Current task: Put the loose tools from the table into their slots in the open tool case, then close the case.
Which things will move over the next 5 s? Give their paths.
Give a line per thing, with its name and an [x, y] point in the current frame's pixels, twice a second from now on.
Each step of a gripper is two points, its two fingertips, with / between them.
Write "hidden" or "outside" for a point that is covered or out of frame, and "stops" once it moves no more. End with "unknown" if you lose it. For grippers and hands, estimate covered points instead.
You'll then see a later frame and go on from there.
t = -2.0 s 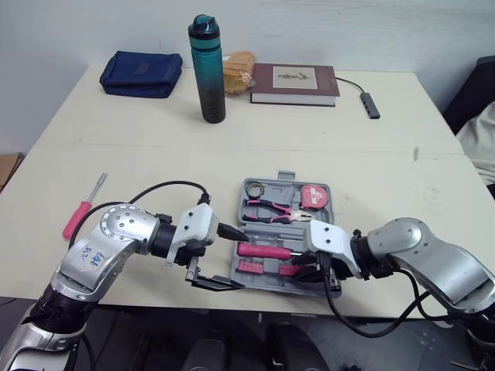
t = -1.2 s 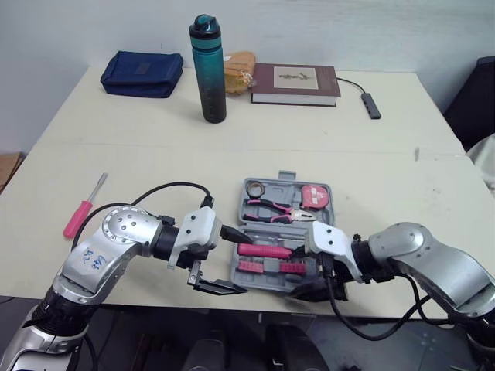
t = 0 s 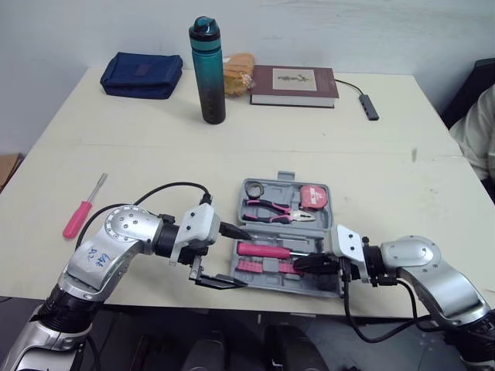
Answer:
pink-handled screwdriver: [84, 208] [84, 208] [84, 208] [83, 208] [80, 208] [98, 208] [197, 211] [262, 254] [280, 270] [285, 276] [285, 279]
left gripper: [252, 237]/[248, 285] [175, 239]/[186, 272] [97, 240]/[124, 259] [38, 239]/[75, 246] [55, 229]/[79, 234] [86, 219]/[99, 224] [175, 214]/[181, 227] [238, 243]/[240, 262] [259, 256]/[259, 275] [268, 259]/[266, 281] [272, 264]/[269, 281]
right gripper: [293, 263]/[294, 267] [288, 235]/[289, 253] [282, 208]/[285, 239] [279, 185]/[282, 227] [285, 184]/[286, 227] [293, 187]/[292, 231] [307, 203]/[307, 247] [339, 233]/[339, 277] [352, 241]/[349, 282] [353, 240]/[349, 280] [350, 238]/[346, 279]

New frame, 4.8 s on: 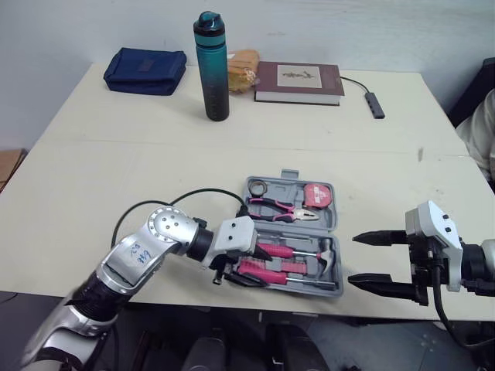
left gripper: [272, 259]/[268, 284] [272, 272]/[270, 276] [271, 271]/[269, 275] [259, 272]/[257, 277] [216, 234]/[215, 237] [236, 224]/[235, 228] [248, 224]/[245, 229] [244, 222]/[243, 229] [217, 206]/[224, 220] [237, 206]/[241, 214] [248, 200]/[250, 205]
right gripper: [352, 238]/[347, 279] [348, 237]/[344, 279] [346, 237]/[342, 277] [349, 230]/[341, 267] [352, 230]/[350, 235] [336, 240]/[336, 245] [334, 238]/[335, 245] [340, 234]/[338, 242] [363, 214]/[349, 227] [344, 216]/[337, 224] [333, 211]/[331, 215]

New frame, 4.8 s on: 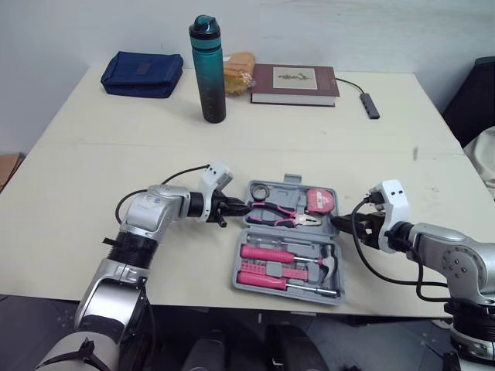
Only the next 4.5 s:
pink-handled screwdriver: [286, 286] [284, 270] [282, 258] [282, 260] hidden hidden hidden hidden hidden hidden
grey plastic tool case: [290, 243] [290, 225] [291, 213] [290, 230] [287, 246] [287, 246] [289, 243] [293, 239] [297, 236] [289, 233]
pink-handled claw hammer: [288, 259] [286, 245] [285, 234] [285, 237] hidden hidden hidden hidden hidden hidden
left gripper: [249, 206]/[251, 210] [246, 192]/[248, 196] [243, 183]/[244, 188] [229, 195]/[234, 211] [212, 199]/[218, 217] [235, 198]/[237, 203] [258, 205]/[258, 209] [274, 216]/[274, 220] [291, 226]/[289, 230] [293, 227]/[292, 231]
right gripper: [332, 217]/[330, 222] [334, 201]/[332, 206] [338, 192]/[334, 196] [353, 212]/[342, 229] [352, 266]/[345, 290] [330, 291]/[329, 298] [319, 284]/[319, 288] [317, 274]/[316, 278] [314, 264]/[313, 268] [304, 259]/[303, 262]

